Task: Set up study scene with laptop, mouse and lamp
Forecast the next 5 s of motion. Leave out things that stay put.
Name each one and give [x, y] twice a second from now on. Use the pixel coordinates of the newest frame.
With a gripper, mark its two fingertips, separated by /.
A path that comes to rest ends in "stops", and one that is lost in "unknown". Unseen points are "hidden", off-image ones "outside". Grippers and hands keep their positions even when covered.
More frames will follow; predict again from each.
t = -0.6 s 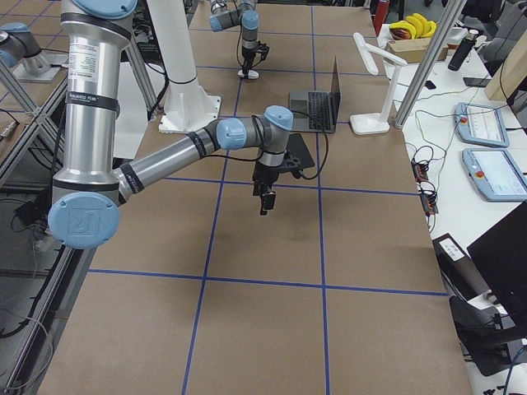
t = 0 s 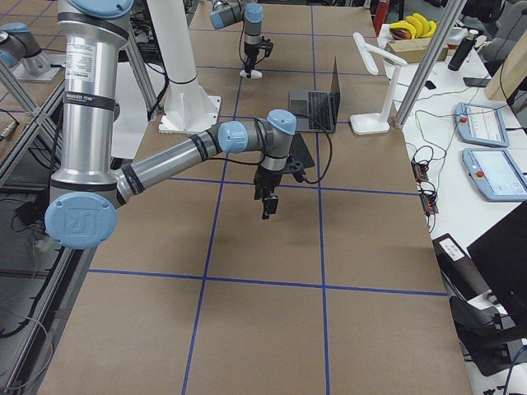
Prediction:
white computer mouse: [250, 74] [256, 80] [261, 86] [270, 99] [279, 114] [283, 122] [288, 131] [287, 137] stops
robot's left gripper: [254, 73]/[251, 79] [258, 74]/[255, 81] [262, 84]/[261, 90] [270, 95]/[269, 102] [282, 115]/[282, 123] [291, 125]/[293, 132] [290, 130]/[292, 138] [285, 134]/[286, 142] [285, 130]/[287, 141] [283, 97]/[283, 109] [283, 63]/[281, 75]
robot's right gripper: [257, 201]/[265, 219] [260, 224]/[270, 245] [259, 231]/[269, 252] [258, 228]/[268, 250] [258, 227]/[266, 249] [257, 227]/[266, 249] [257, 226]/[265, 249] [257, 226]/[265, 249] [258, 225]/[266, 248] [265, 220]/[272, 243] [272, 216]/[278, 238]

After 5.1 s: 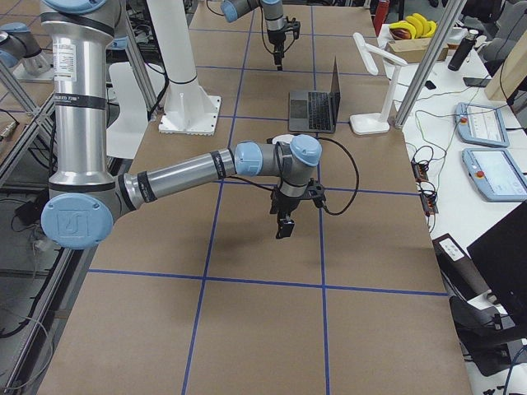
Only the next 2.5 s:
robot's left gripper: [284, 60]/[282, 72] [293, 37]/[290, 48] [301, 17]/[297, 28] [304, 1]/[299, 11] outside/[304, 3] outside
robot's right gripper: [273, 215]/[279, 238] [278, 210]/[282, 233] [288, 212]/[290, 234] [294, 234]/[297, 258] [295, 241]/[297, 265] [294, 244]/[296, 269]

